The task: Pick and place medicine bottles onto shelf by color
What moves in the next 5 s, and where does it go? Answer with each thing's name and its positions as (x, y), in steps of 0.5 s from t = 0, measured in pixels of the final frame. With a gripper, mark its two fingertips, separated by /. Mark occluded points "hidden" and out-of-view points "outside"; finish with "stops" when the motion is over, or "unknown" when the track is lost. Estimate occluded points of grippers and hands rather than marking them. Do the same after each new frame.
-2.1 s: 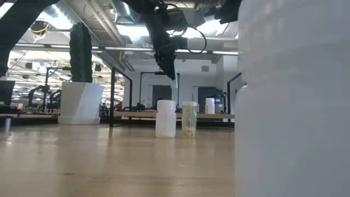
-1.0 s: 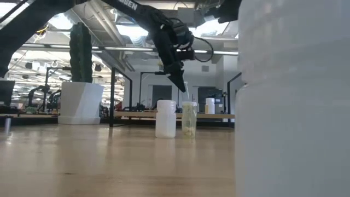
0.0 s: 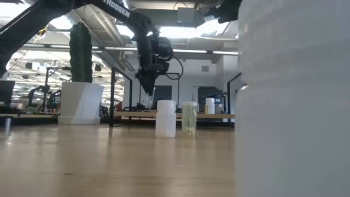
translucent blue bottle: (150, 95) (147, 93) (146, 97) (147, 102) (147, 103) (145, 104) stops
robot's left gripper: (150, 94)/(151, 94) (146, 92)/(148, 91) (148, 92)/(149, 92) (148, 102)/(148, 102) (147, 102)/(147, 102) (145, 106)/(146, 106) (143, 108)/(144, 109) (142, 103)/(144, 104) (143, 95)/(145, 95) (149, 79)/(150, 78) (158, 37)/(158, 30)

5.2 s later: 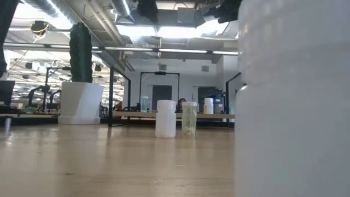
robot's left gripper: (157, 22)/(157, 13) (146, 0)/outside outside outside outside stops
robot's right gripper: (213, 17)/(218, 22) (213, 17)/(218, 22) (211, 7)/(213, 16) (210, 12)/(201, 21) (204, 64)/(192, 68) (199, 91)/(186, 92) (192, 98)/(181, 98) (191, 104)/(179, 103) (192, 120)/(181, 118) (190, 119)/(180, 117) (187, 118)/(181, 117)

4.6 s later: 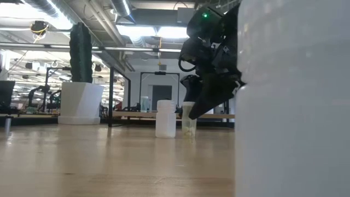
translucent yellow bottle: (189, 120) (190, 119) (188, 90) (179, 61) (190, 76) (188, 85) (185, 92) (186, 96) (188, 97) stops
robot's left gripper: outside outside outside outside outside (136, 5)/(148, 0) (135, 14)/(146, 12) (137, 18)/(148, 16) stops
robot's right gripper: (189, 119)/(180, 117) (187, 117)/(181, 117) (183, 87)/(181, 90) (174, 57)/(175, 60) (186, 73)/(189, 74) (184, 83)/(186, 84) (183, 91)/(184, 91) (183, 94)/(183, 93) (185, 94)/(186, 95) stops

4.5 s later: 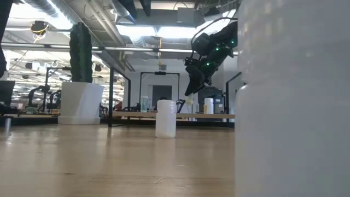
translucent yellow bottle: (189, 97) (189, 100) (188, 102) stops
robot's left gripper: (137, 19)/(149, 17) (137, 19)/(149, 17) (137, 19)/(149, 17) (137, 19)/(149, 17) (137, 19)/(149, 17) (137, 19)/(149, 17) (137, 19)/(149, 17) (137, 20)/(149, 17) (134, 19)/(145, 16) (134, 8)/outside outside
robot's right gripper: (186, 95)/(188, 95) (186, 95)/(188, 95) (184, 102)/(186, 102) (184, 103)/(185, 103) (184, 104)/(185, 103) (184, 104)/(187, 103) (184, 101)/(187, 100) (187, 91)/(190, 91) (189, 47)/(190, 50) (198, 26)/(194, 33) (200, 4)/(191, 14)

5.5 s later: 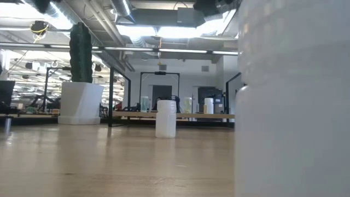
translucent pink bottle: hidden hidden hidden hidden hidden hidden hidden hidden hidden (48, 41) (83, 43)
robot's left gripper: (38, 14)/outside (1, 43)/outside outside outside outside outside outside outside outside (24, 63)/(24, 58) (83, 40)/(82, 35)
robot's right gripper: outside/(194, 7) outside/(192, 6) outside/(190, 4) outside/(190, 5) outside/(190, 5) outside/(190, 5) outside/(190, 5) outside/(190, 5) outside/(190, 5) outside/(190, 5) outside

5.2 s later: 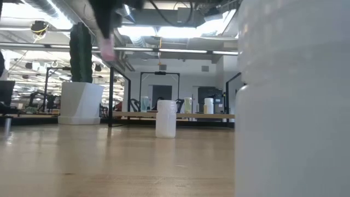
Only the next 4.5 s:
translucent pink bottle: (106, 44) (141, 77) (153, 102) (154, 108) (155, 113) (156, 117) stops
robot's left gripper: (110, 44)/(109, 41) (143, 76)/(142, 74) (154, 99)/(154, 98) (158, 104)/(158, 103) (158, 111)/(158, 111) (158, 111)/(158, 110) (157, 110)/(157, 109) (156, 102)/(157, 98) (156, 79)/(157, 75) (147, 41)/(150, 34)

